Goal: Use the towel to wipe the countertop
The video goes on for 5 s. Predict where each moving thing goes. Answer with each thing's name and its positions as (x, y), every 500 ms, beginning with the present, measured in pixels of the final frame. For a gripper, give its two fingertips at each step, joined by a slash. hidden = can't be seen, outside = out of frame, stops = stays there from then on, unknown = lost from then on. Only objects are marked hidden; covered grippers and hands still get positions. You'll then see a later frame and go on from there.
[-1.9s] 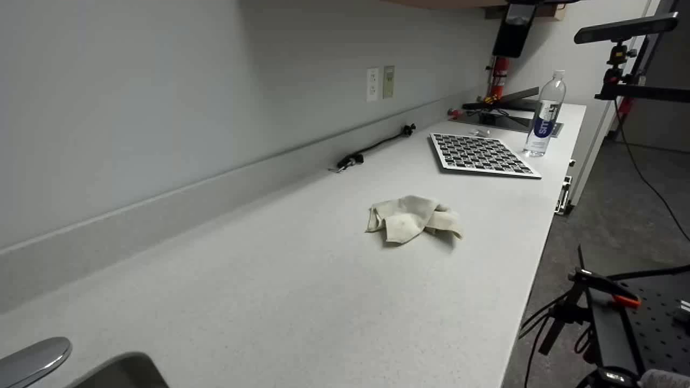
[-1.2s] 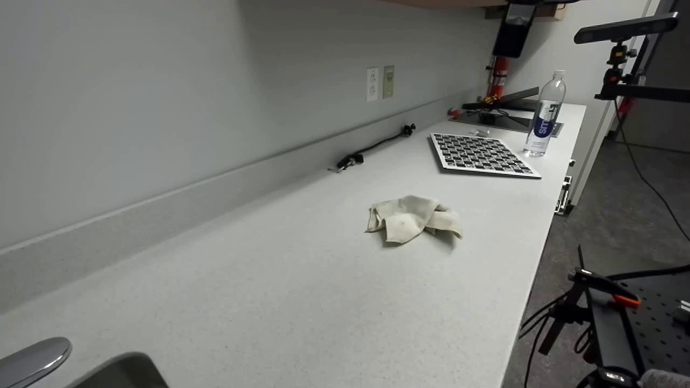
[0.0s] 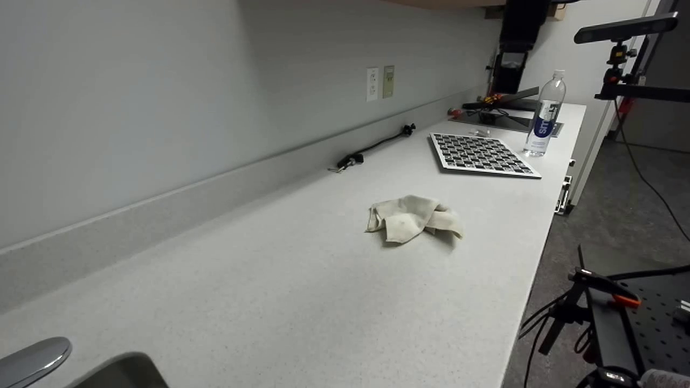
beige towel: (414, 219) (414, 219) (414, 219) (414, 219) (414, 219) (414, 219) (414, 220) (414, 222) (386, 228) (352, 235) (348, 277)
gripper: (509, 71)/(502, 89) (517, 125)/(509, 149) (508, 151)/(493, 171) (509, 151)/(493, 170) (495, 162)/(476, 182) (464, 185)/(436, 200) (443, 202)/(410, 210) (439, 220)/(407, 229) (421, 222)/(409, 226) (370, 227)/(367, 228) (327, 265)/(324, 267)

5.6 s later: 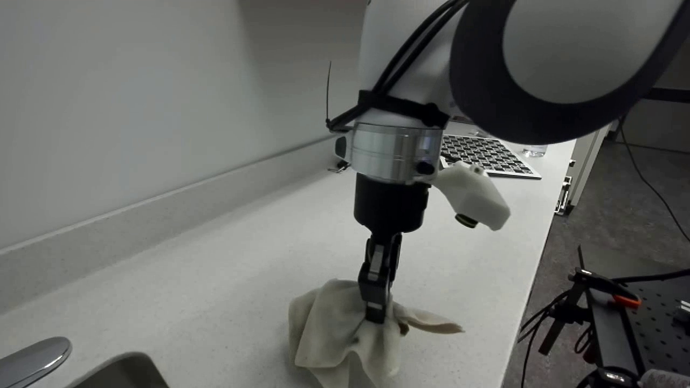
beige towel: (347, 332) (357, 351) (368, 370) (375, 384) (333, 319) (316, 289) hidden hidden hidden (304, 299) (319, 328)
gripper: (375, 312)/(374, 317) (381, 317)/(380, 322) outside outside (355, 308)/(353, 313) (336, 280)/(334, 284) (343, 371)/(340, 376) outside (359, 336)/(357, 341) (331, 281)/(328, 285) (330, 323)/(326, 327)

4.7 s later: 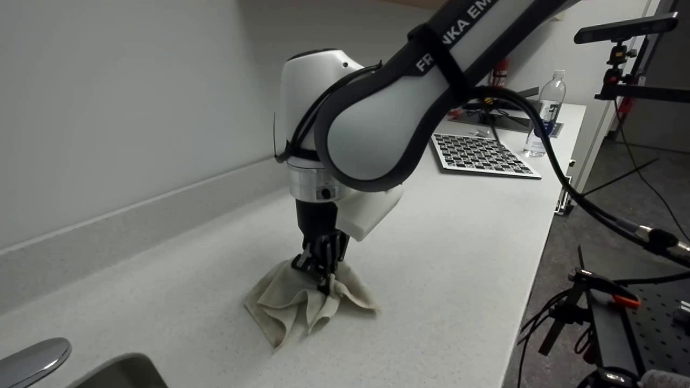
beige towel: (304, 299) (333, 354) (347, 377) (338, 348) (317, 297) (312, 301) (307, 304) stops
gripper: (329, 287)/(326, 290) (347, 383)/outside outside (360, 333)/(357, 338) (340, 284)/(337, 287) (341, 277)/(338, 280) (330, 284)/(327, 287) (333, 277)/(314, 296) (341, 246)/(313, 278) (361, 216)/(341, 246) (402, 187)/(394, 218)

